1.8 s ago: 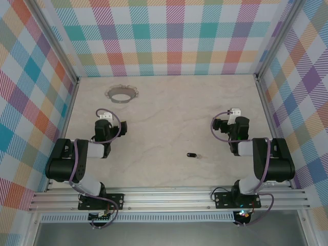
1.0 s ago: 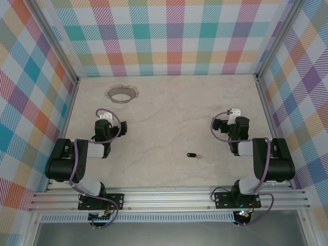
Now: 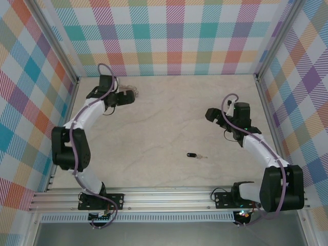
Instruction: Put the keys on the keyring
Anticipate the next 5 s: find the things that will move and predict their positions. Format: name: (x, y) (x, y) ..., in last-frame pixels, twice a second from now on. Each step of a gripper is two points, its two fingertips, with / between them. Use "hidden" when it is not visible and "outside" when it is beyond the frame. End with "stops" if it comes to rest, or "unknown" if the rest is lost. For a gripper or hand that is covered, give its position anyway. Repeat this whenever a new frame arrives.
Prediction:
metal ring plate with keyrings: (122, 94) (122, 94) (122, 94) (122, 94) (122, 94) (122, 94) (123, 94) (128, 97) (129, 98) stops
robot's left gripper: (115, 100)/(131, 97) (129, 101)/(140, 101) (129, 97)/(140, 99) (130, 95)/(140, 97) (132, 96)/(139, 98) (133, 97)/(137, 98) (135, 98)/(137, 99) (139, 103)/(140, 103) (159, 115)/(160, 115) (149, 102)/(157, 103) (136, 100)/(147, 100)
robot's right gripper: (208, 113)/(221, 118) (190, 125)/(202, 130) (178, 125)/(189, 128) (178, 124)/(189, 127) (178, 124)/(189, 127) (178, 124)/(189, 127) (178, 124)/(189, 127) (178, 125)/(189, 128) (182, 126)/(193, 129) (185, 126)/(200, 130) (186, 127)/(201, 131)

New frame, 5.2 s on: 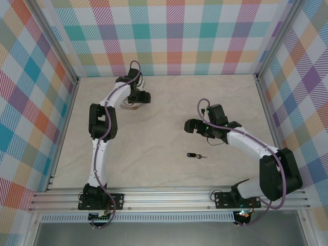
metal ring plate with keyrings: (131, 99) (131, 99) (131, 99) (136, 108) (155, 124) (162, 127) stops
robot's left gripper: (137, 102)/(148, 102) (137, 103)/(148, 103) (138, 104)/(149, 104) (146, 113)/(156, 114) (167, 127)/(178, 127) (173, 118)/(186, 118) (149, 113)/(165, 111) (143, 117)/(158, 113) (144, 118)/(159, 113) stops
robot's right gripper: (186, 127)/(201, 131) (187, 127)/(202, 131) (187, 127)/(203, 130) (189, 124)/(204, 127) (193, 128)/(208, 131) (197, 134)/(213, 136) (188, 137)/(196, 140) (175, 127)/(180, 129) stops

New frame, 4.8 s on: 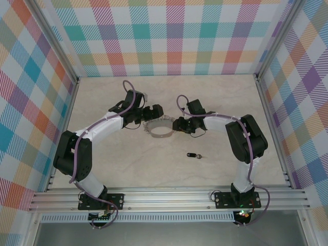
metal ring plate with keyrings: (161, 127) (161, 127) (161, 127) (161, 127) (161, 127) (161, 126) (160, 126) (159, 126) (159, 126) (157, 121) (174, 111)
robot's left gripper: (146, 117)/(160, 112) (147, 116)/(161, 111) (147, 116)/(161, 111) (147, 116)/(162, 111) (148, 116)/(162, 111) (148, 115)/(162, 110) (148, 115)/(162, 110) (148, 114)/(163, 109) (148, 114)/(162, 110) (148, 111)/(163, 107) (149, 92)/(164, 90)
robot's right gripper: (173, 128)/(178, 130) (173, 129)/(177, 130) (172, 129)/(176, 130) (174, 127)/(177, 128) (174, 129)/(178, 130) (173, 128)/(177, 129) (172, 129)/(176, 130) (172, 129)/(175, 130) (172, 130)/(173, 130) (171, 122)/(171, 122) (177, 97)/(177, 97)

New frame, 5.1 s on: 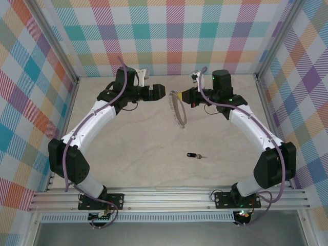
robot's left gripper: (150, 92)/(164, 91) (162, 85)/(168, 87) (170, 89)/(173, 90) (173, 91)/(175, 92) (176, 93)/(177, 94) (175, 92)/(178, 94) (176, 91)/(179, 93) (178, 93)/(180, 95) (179, 94)/(179, 94) (179, 94)/(179, 94) (174, 93)/(174, 93)
robot's right gripper: (179, 95)/(179, 95) (181, 93)/(181, 93) (179, 94)/(179, 94) (179, 94)/(179, 94) (179, 94)/(179, 94) (179, 94)/(179, 94) (179, 94)/(179, 94) (179, 93)/(179, 93) (180, 93)/(180, 93) (181, 92)/(181, 91) (193, 82)/(198, 82)

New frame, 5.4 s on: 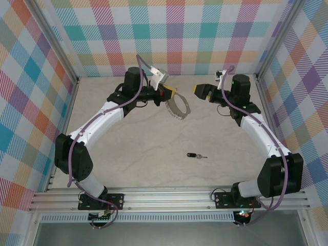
metal ring plate with keyrings: (178, 105) (180, 107) (181, 108) (183, 112) (184, 113) (183, 112) (183, 110) (183, 108) (183, 99) (183, 91) (182, 91)
robot's left gripper: (175, 92)/(175, 92) (179, 93)/(179, 93) (181, 95)/(181, 95) (182, 95)/(182, 95) (183, 99)/(183, 99) (183, 98)/(183, 98) (183, 96)/(183, 96) (169, 75)/(176, 89) (162, 64)/(174, 76) (166, 62)/(175, 68) (171, 69)/(174, 71)
robot's right gripper: (193, 89)/(200, 90) (189, 93)/(192, 93) (193, 94)/(195, 92) (187, 96)/(188, 95) (185, 95)/(186, 94) (185, 97)/(185, 96) (185, 95)/(185, 95) (186, 90)/(186, 90) (187, 81)/(187, 80) (188, 73)/(188, 73) (185, 71)/(185, 71)

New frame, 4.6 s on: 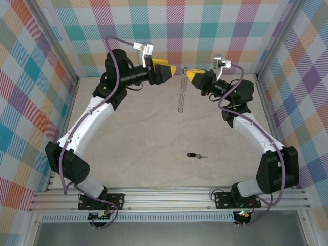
metal ring plate with keyrings: (182, 90) (181, 92) (181, 92) (180, 93) (178, 94) (179, 92) (181, 97) (181, 105) (180, 110) stops
robot's left gripper: (167, 63)/(174, 67) (171, 70)/(174, 71) (172, 71)/(175, 73) (174, 73)/(177, 74) (177, 74)/(179, 75) (178, 73)/(179, 73) (180, 80)/(180, 80) (179, 87)/(179, 87) (180, 92)/(180, 92) stops
robot's right gripper: (188, 72)/(188, 72) (185, 71)/(185, 71) (184, 72)/(184, 71) (182, 73)/(182, 73) (181, 73)/(181, 73) (181, 73)/(181, 73) (187, 72)/(187, 71) (191, 85)/(193, 83) (189, 91)/(190, 89) (185, 92)/(185, 91) (184, 92)/(184, 92)

